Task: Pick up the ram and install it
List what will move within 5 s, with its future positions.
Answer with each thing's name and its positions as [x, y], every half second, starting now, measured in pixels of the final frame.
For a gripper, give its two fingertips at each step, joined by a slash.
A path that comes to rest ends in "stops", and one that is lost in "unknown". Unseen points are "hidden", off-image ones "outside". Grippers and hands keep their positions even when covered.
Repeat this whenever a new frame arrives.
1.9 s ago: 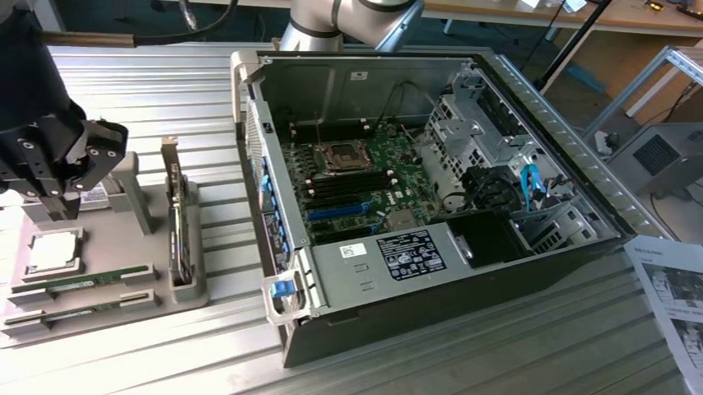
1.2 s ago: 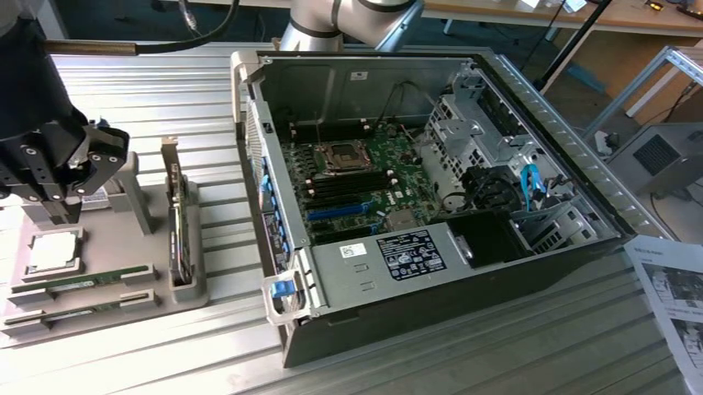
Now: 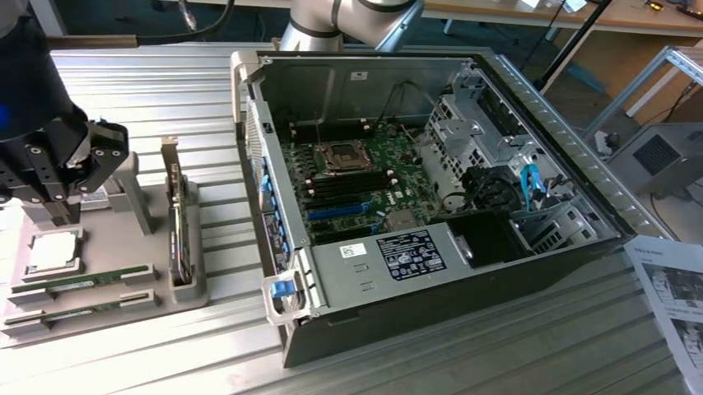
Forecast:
gripper: [75, 223]/[74, 223] [75, 224]/[74, 224] [75, 224]/[75, 225] [76, 225]/[75, 226] [76, 226]/[75, 227] [76, 228]/[76, 228] [78, 229]/[77, 230] [79, 231]/[78, 231] stops

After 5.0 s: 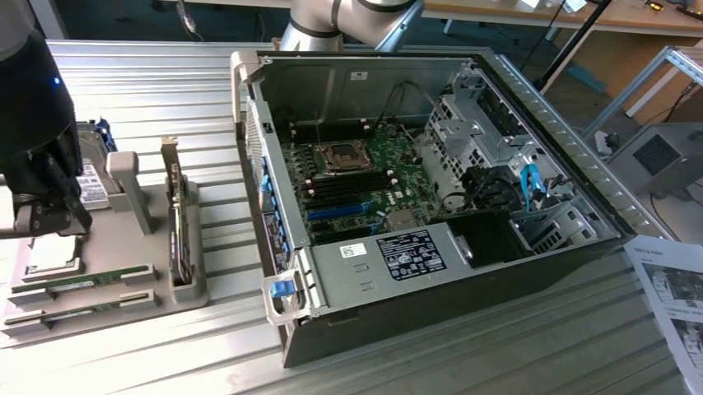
gripper: [83, 234]/[83, 234] [83, 234]/[83, 234] [83, 229]/[83, 229] [82, 229]/[82, 230] [69, 231]/[69, 232] [64, 232]/[64, 233] [64, 233]/[64, 233] [65, 236]/[65, 237] [66, 242]/[66, 243] [68, 248]/[68, 248] [69, 249]/[68, 250]

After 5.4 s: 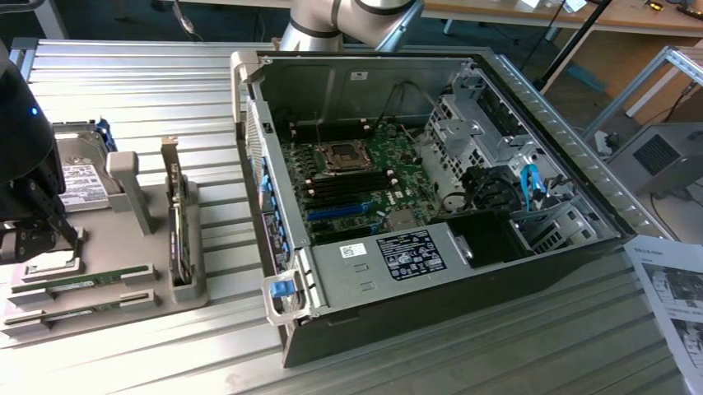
gripper: [69, 249]/[69, 250] [69, 251]/[69, 252] [70, 255]/[70, 255] [72, 257]/[72, 258] [73, 260]/[73, 261] [74, 262]/[74, 263] [76, 264]/[76, 265] [77, 266]/[77, 267] [78, 268]/[78, 268] [79, 270]/[79, 270] [81, 273]/[81, 273]

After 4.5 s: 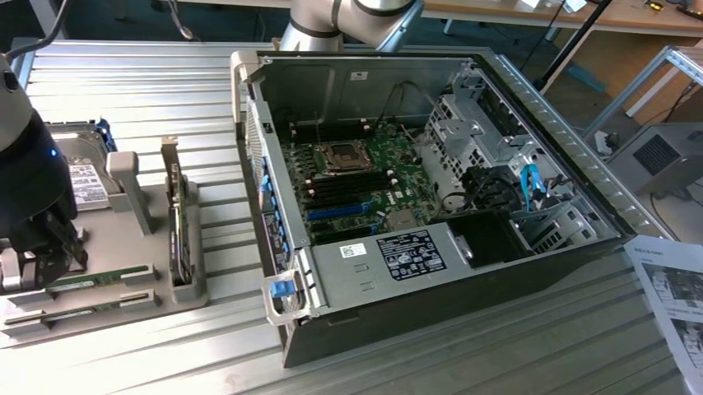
gripper: [79, 270]/[79, 270] [81, 273]/[81, 273] [83, 275]/[83, 276] [85, 278]/[85, 279] [85, 278]/[85, 279] [86, 272]/[84, 285] [86, 272]/[84, 285] [88, 275]/[87, 288] [90, 278]/[89, 291] [92, 281]/[91, 294] [95, 284]/[93, 297]

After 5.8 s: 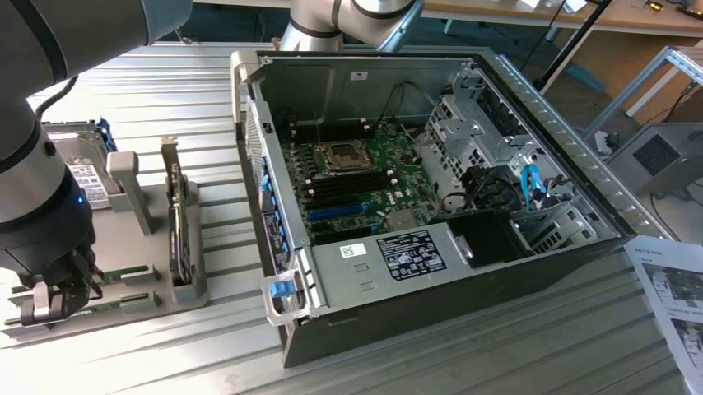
gripper: [98, 288]/[97, 301] [100, 292]/[99, 304] [102, 294]/[101, 307] [104, 297]/[103, 310] [106, 300]/[105, 312] stops

